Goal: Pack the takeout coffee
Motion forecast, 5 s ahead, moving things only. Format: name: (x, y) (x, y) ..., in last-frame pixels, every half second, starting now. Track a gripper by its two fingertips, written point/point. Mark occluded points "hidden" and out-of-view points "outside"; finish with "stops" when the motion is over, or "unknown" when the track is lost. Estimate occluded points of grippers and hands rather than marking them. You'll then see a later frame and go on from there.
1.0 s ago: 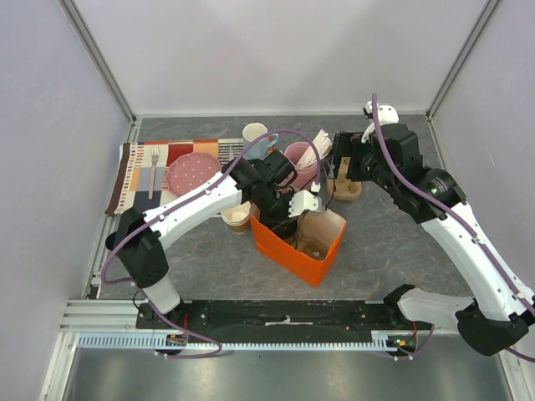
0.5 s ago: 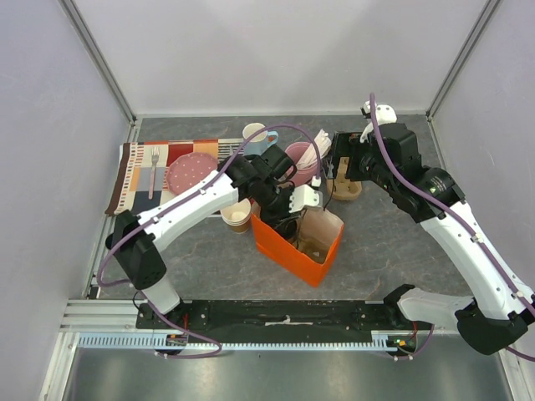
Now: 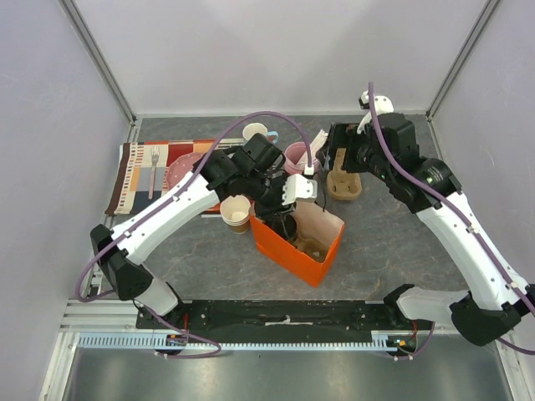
white paper-wrapped straw: (308, 155) (308, 155) (308, 155) (308, 155) (308, 155) (304, 155) (300, 129) (309, 109) (319, 164) (330, 224) (329, 242)
robot's left gripper: (285, 208)/(285, 219) (280, 177)/(283, 193) (233, 135)/(248, 145) (224, 140)/(240, 149) (222, 141)/(237, 149) (225, 142)/(239, 150) (227, 144)/(242, 152) (228, 144)/(241, 152) (226, 155)/(239, 164) (220, 159)/(234, 168) (219, 163)/(233, 173)
robot's right gripper: (320, 153)/(351, 152) (340, 120)/(358, 127) (303, 135)/(319, 133) (272, 160)/(293, 147) (277, 156)/(283, 152) (279, 148)/(279, 148) (294, 102)/(294, 102) (326, 80)/(326, 80) (346, 161)/(346, 161) (337, 196)/(342, 192) (325, 168)/(351, 157)

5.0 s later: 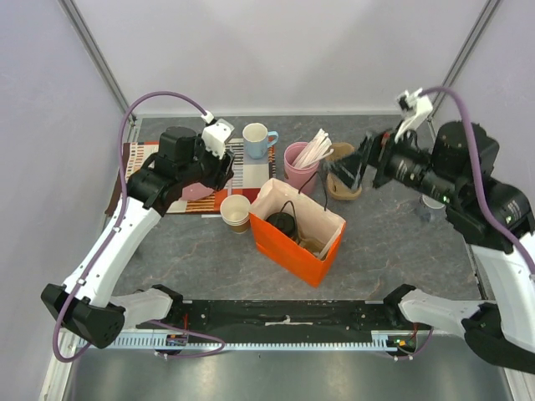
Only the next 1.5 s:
robot's left gripper: (219, 164)/(232, 173) (190, 149)/(218, 158) (167, 192)/(191, 189) (177, 192)/(194, 188)
robot's right gripper: (325, 162)/(352, 152) (399, 96)/(428, 113) (411, 169)/(441, 182) (408, 186)/(437, 199)

